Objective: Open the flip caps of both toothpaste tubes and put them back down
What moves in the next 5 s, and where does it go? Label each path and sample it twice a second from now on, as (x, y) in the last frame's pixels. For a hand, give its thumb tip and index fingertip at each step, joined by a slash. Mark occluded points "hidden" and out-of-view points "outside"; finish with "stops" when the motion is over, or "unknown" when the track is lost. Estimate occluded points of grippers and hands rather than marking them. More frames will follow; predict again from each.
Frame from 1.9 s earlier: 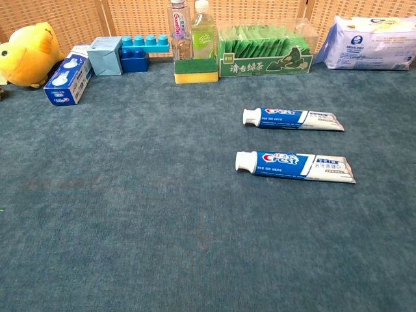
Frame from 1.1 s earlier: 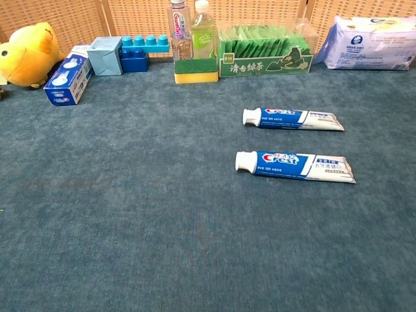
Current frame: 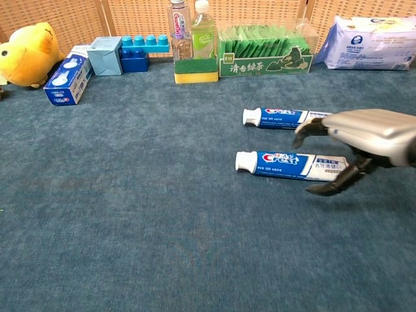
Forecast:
blue and white toothpaste tube: (296, 166) (296, 166) (298, 170) (299, 171) (299, 172) (299, 172) (299, 172) (300, 172) (287, 166) (287, 164) (291, 144)
right robot hand: (307, 189)/(294, 147) (292, 185)/(285, 150) (299, 182)/(294, 154) (307, 181)/(304, 157) (309, 183)/(304, 158) (308, 184)/(302, 158) (309, 186)/(303, 158) (315, 186)/(306, 159) (300, 179)/(292, 151) (294, 176)/(291, 148) (302, 158)/(298, 127)

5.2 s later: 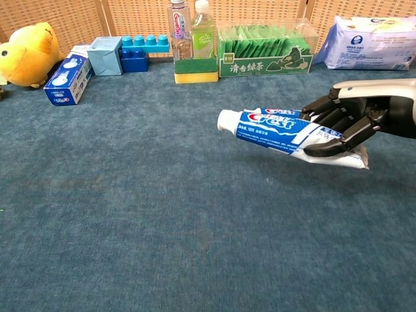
blue and white toothpaste tube: (292, 136) (274, 135) (256, 136) (243, 138) (241, 145) (241, 150) (246, 154) (251, 162) (255, 175) (249, 195) (265, 185)
left robot hand: outside (62, 116)/(92, 72) (106, 127)/(138, 85) (145, 140)/(179, 99) (161, 142)/(194, 106) (166, 139)/(197, 115) (165, 135)/(192, 117) (160, 131)/(189, 120) (161, 125)/(195, 108) (167, 123)/(202, 101) (125, 88)/(163, 55)
right robot hand: (305, 150)/(302, 119) (289, 150)/(283, 116) (272, 151)/(266, 118) (260, 152)/(255, 120) (258, 160)/(252, 126) (259, 167)/(252, 130) (265, 172)/(259, 136) (269, 181)/(262, 143) (269, 196)/(261, 153) (263, 217)/(249, 169) (277, 203)/(265, 161)

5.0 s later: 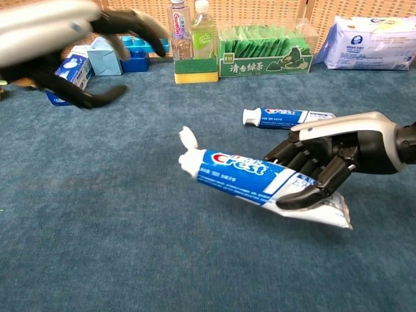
blue and white toothpaste tube: (265, 185) (290, 171) (308, 177) (305, 194) stops
blue and white toothpaste tube: (292, 120) (292, 120) (292, 120) (292, 120) (292, 120) (292, 120) (293, 120) (293, 123) (292, 131) stops
left robot hand: (125, 88)/(163, 55) (18, 10)/(42, 0) outside outside outside outside outside outside outside outside outside
right robot hand: (277, 203)/(265, 161) (302, 183)/(290, 149) (324, 172)/(317, 157) (332, 139)/(318, 115) (321, 120)/(304, 85) (304, 121)/(294, 94) (291, 127)/(286, 103) (282, 131)/(279, 112) (286, 136)/(279, 116) (303, 133)/(292, 113) (307, 136)/(293, 118)

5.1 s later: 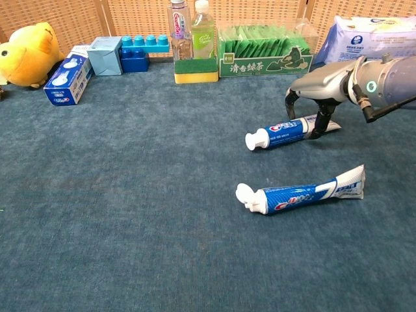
blue and white toothpaste tube: (292, 131) (288, 133) (287, 129) (291, 129) (293, 133) (274, 140) (259, 138) (254, 140) (250, 143) stops
left robot hand: outside outside outside outside (0, 103)/(38, 60) (64, 112)/(97, 74) (109, 130)/(138, 97) (136, 130)/(162, 105) (161, 124)/(182, 109) (171, 124)/(190, 107) (178, 123)/(195, 107)
right robot hand: (307, 136)/(292, 119) (302, 137)/(286, 120) (295, 134)/(286, 115) (296, 133)/(291, 113) (298, 138)/(296, 116) (282, 146)/(280, 123) (267, 146)/(265, 122) (262, 148)/(260, 124) (259, 153)/(257, 127) stops

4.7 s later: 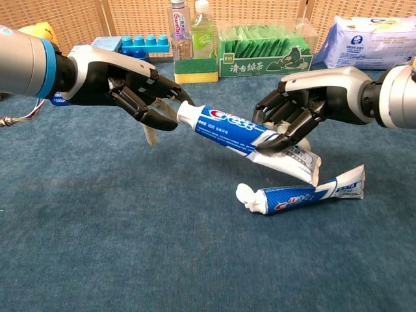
blue and white toothpaste tube: (249, 140) (251, 141) (251, 143) (249, 143) (255, 141) (258, 138) (257, 138) (253, 137) (249, 137) (247, 139) (248, 135)
left robot hand: (176, 125)/(194, 106) (179, 122)/(195, 108) (178, 120)/(193, 110) (177, 120)/(190, 111) (173, 121)/(182, 119) (168, 120)/(175, 124) (169, 115)/(184, 111) (175, 116)/(193, 107) (180, 120)/(195, 109) (179, 120)/(190, 110) (177, 118)/(186, 110)
right robot hand: (257, 149)/(257, 123) (258, 150)/(258, 125) (259, 152)/(259, 127) (258, 152)/(258, 128) (261, 148)/(263, 125) (264, 145)/(267, 123) (262, 144)/(266, 121) (259, 143)/(262, 121) (255, 144)/(259, 122) (252, 147)/(255, 123) (254, 142)/(258, 120)

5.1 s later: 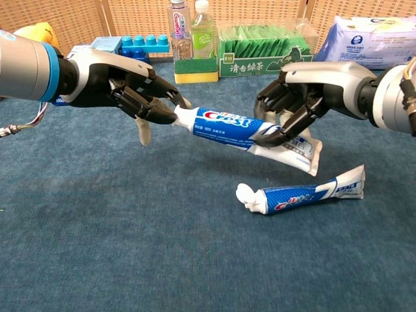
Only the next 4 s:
blue and white toothpaste tube: (248, 135) (259, 130) (271, 124) (284, 120) (311, 120) (327, 135) (327, 139) stops
left robot hand: (176, 118)/(185, 110) (170, 114)/(176, 116) (161, 103)/(170, 107) (131, 80)/(153, 75) (26, 29)/(62, 12) outside outside outside outside
right robot hand: (255, 141)/(259, 119) (263, 136)/(268, 114) (275, 130)/(280, 109) (288, 125)/(293, 104) (313, 118)/(315, 97) (335, 111)/(326, 81) (367, 95)/(357, 46) outside outside

